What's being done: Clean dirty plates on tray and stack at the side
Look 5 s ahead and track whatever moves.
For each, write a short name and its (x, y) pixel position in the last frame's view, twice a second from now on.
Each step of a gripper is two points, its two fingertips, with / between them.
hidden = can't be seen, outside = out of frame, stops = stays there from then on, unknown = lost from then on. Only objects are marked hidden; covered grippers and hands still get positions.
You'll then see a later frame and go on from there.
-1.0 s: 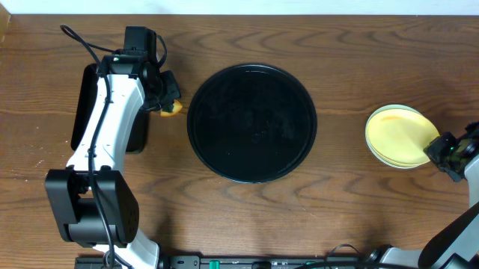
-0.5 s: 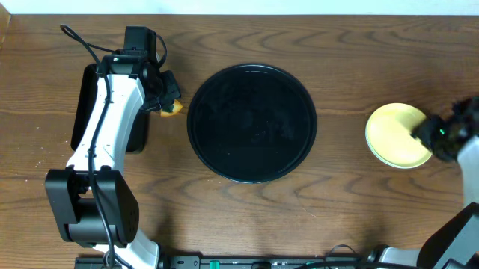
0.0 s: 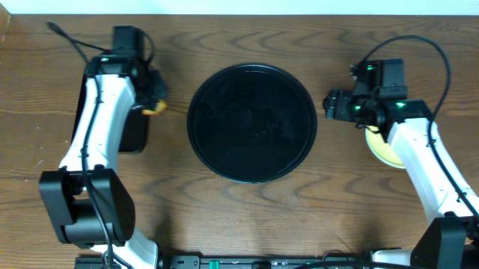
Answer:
green and yellow sponge: (154, 106) (112, 105) (122, 117) (121, 114) (121, 112) stops
robot's left gripper: (147, 97)/(148, 97) (105, 96)/(112, 94) (104, 110)/(128, 104) (76, 89)/(107, 80) (71, 88)/(104, 78) stops
robot's right gripper: (324, 103)/(348, 107) (317, 103)/(342, 105) (316, 105)/(343, 108) (321, 89)/(357, 90) (361, 100)/(411, 97) (385, 116)/(442, 115) (356, 116)/(405, 109) (341, 150)/(383, 142) (337, 158)/(377, 150) stops

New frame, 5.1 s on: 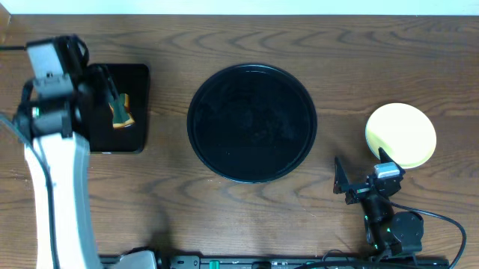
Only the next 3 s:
robot's left gripper: (70, 92)/(104, 81) (80, 117)/(116, 108) (114, 148)/(146, 143) (124, 154)/(155, 152) stops

